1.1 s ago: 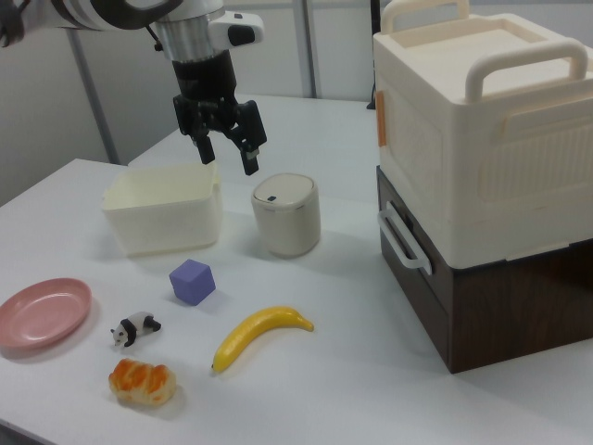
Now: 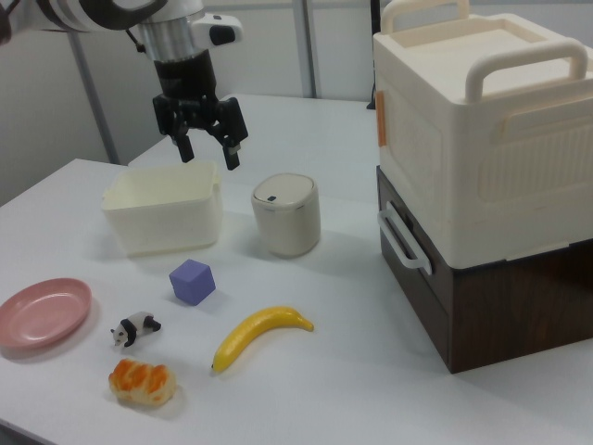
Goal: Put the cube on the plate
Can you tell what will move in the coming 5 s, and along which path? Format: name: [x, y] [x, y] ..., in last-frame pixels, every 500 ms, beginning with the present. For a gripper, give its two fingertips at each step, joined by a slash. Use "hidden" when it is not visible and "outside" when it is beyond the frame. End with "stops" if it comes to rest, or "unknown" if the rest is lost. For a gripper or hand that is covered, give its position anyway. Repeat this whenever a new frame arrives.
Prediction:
purple cube: [192, 282] [192, 282] [192, 282] [192, 282] [192, 282] [191, 281] [190, 276] [176, 274] [109, 287] [42, 300] [37, 306]
gripper: [233, 167]/[192, 161] [213, 178]/[172, 169] [192, 194]/[155, 185] [185, 223]/[150, 214] [191, 250]/[159, 239] [203, 274]/[174, 262] [203, 290]/[180, 282] [189, 275]/[168, 274] [102, 277]/[77, 280] [40, 291]/[10, 299] [52, 269]/[9, 280]

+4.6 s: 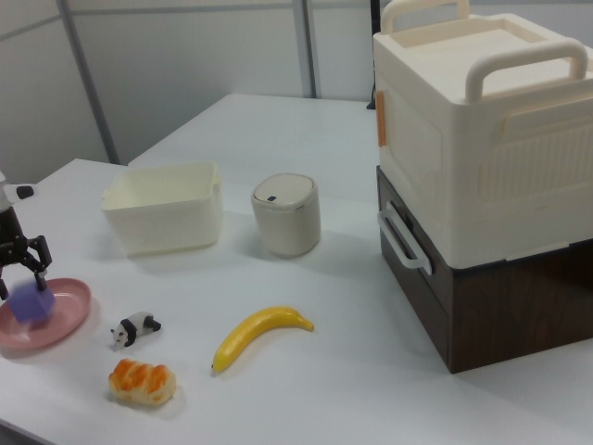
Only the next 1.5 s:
purple cube: [31, 302] [38, 307] [44, 311] [44, 311]
gripper: [42, 290]/[6, 299] [60, 259]/[17, 269] [165, 204]/[128, 206] [208, 182]/[173, 177]

